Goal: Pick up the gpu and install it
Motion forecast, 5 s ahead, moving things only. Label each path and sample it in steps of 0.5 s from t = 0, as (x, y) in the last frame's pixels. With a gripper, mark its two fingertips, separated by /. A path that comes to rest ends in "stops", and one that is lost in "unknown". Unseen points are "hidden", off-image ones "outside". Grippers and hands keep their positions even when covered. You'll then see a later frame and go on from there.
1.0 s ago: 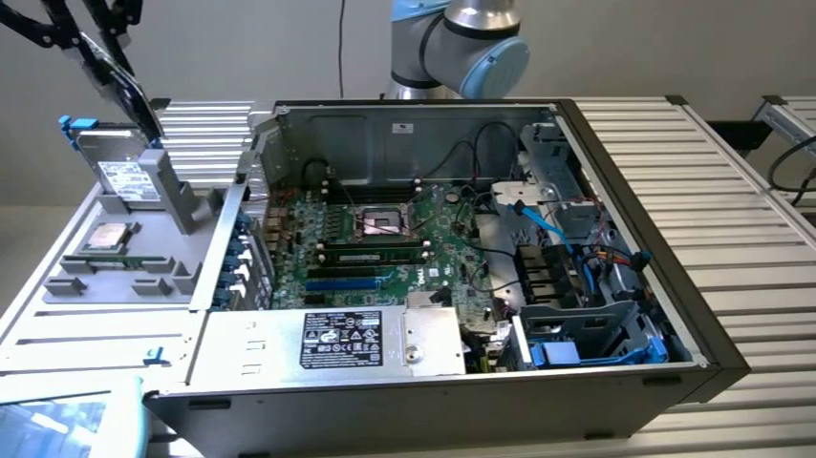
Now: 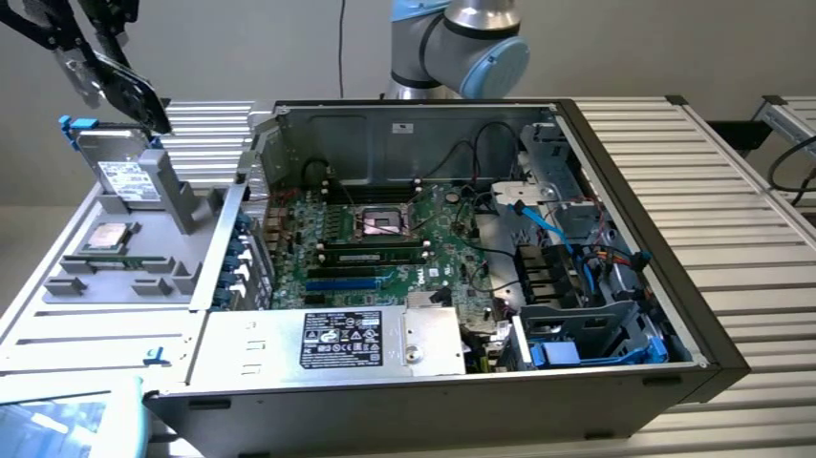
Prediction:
graphics card with black cooler: (117, 87) (114, 86) (110, 86) (107, 86) (103, 85) (102, 86) (101, 86) (100, 87) (101, 88) (110, 87) (118, 87)
gripper: (121, 74)/(104, 82) (120, 74)/(103, 82) (119, 74)/(103, 83) (117, 74)/(103, 83) (116, 74)/(103, 83) (115, 75)/(103, 84) (114, 75)/(104, 84) (112, 75)/(104, 85) (112, 75)/(104, 85) (115, 75)/(107, 85) (133, 75)/(125, 85)

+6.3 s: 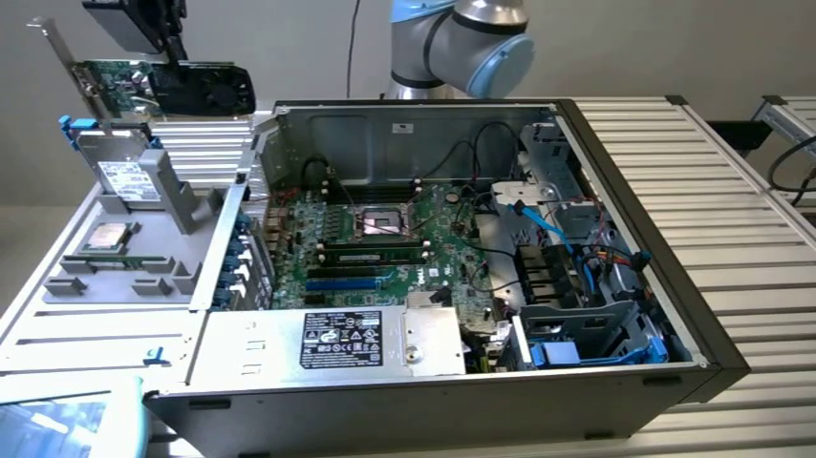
graphics card with black cooler: (156, 87) (175, 87) (195, 87) (217, 87) (237, 87) (259, 87) (281, 87) (303, 88) (319, 89) (330, 92) (331, 97)
gripper: (179, 75)/(173, 84) (198, 75)/(193, 84) (217, 75)/(213, 84) (237, 75)/(233, 84) (257, 75)/(254, 84) (278, 75)/(276, 84) (299, 75)/(297, 84) (320, 75)/(320, 84) (340, 76)/(340, 85) (347, 80)/(347, 89) (348, 83)/(348, 93)

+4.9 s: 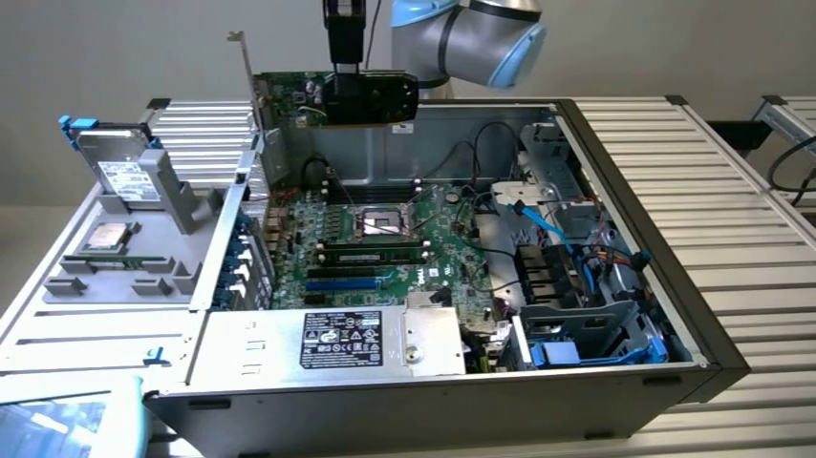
graphics card with black cooler: (331, 97) (331, 97) (331, 97) (331, 98) (333, 105) (333, 116) (333, 123) (333, 131) (334, 142) (334, 151) (335, 158)
gripper: (348, 83)/(348, 93) (347, 84)/(348, 93) (347, 84)/(348, 93) (347, 84)/(348, 94) (348, 93)/(348, 102) (348, 104)/(348, 114) (347, 111)/(347, 121) (348, 120)/(347, 130) (349, 133)/(348, 143) (349, 142)/(348, 153) (349, 147)/(348, 158)

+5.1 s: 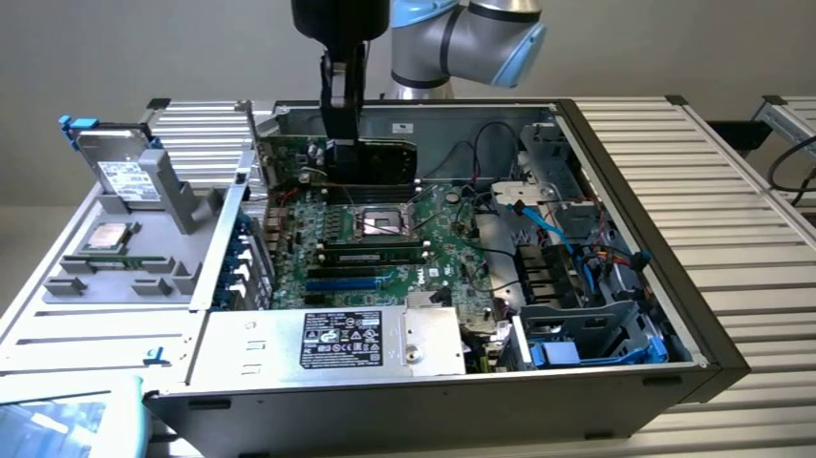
graphics card with black cooler: (335, 159) (336, 167) (337, 176) (337, 183) (337, 192) (337, 200) (336, 207) (335, 213) (333, 219) (333, 225) (333, 230)
gripper: (349, 148)/(348, 159) (350, 156)/(349, 167) (350, 165)/(349, 176) (350, 174)/(349, 186) (350, 183)/(349, 195) (351, 191)/(349, 203) (351, 197)/(350, 210) (349, 204)/(347, 216) (346, 209)/(345, 221) (346, 216)/(345, 228) (347, 220)/(345, 232)

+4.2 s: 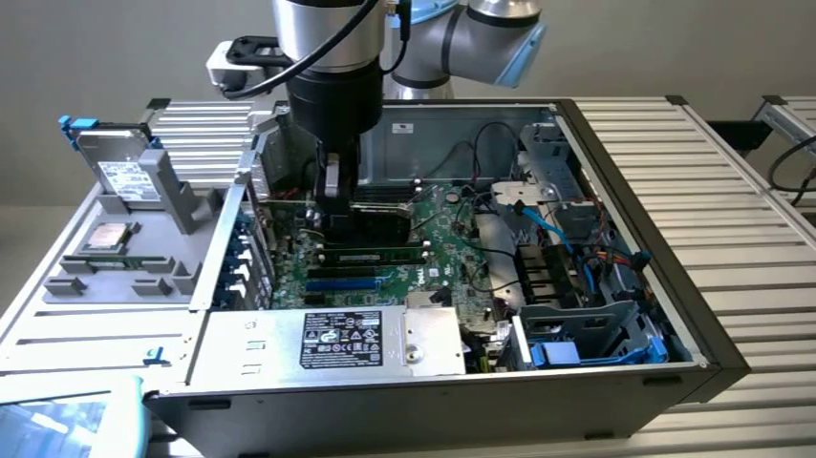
graphics card with black cooler: (333, 221) (333, 227) (333, 233) (334, 238) (334, 243) (333, 246) (332, 246) (331, 248) stops
gripper: (346, 212)/(345, 224) (346, 218)/(345, 231) (347, 222)/(345, 235) (347, 228)/(345, 240) (347, 232)/(346, 245) (346, 236)/(344, 248) (345, 237)/(343, 249) (345, 239)/(344, 252) stops

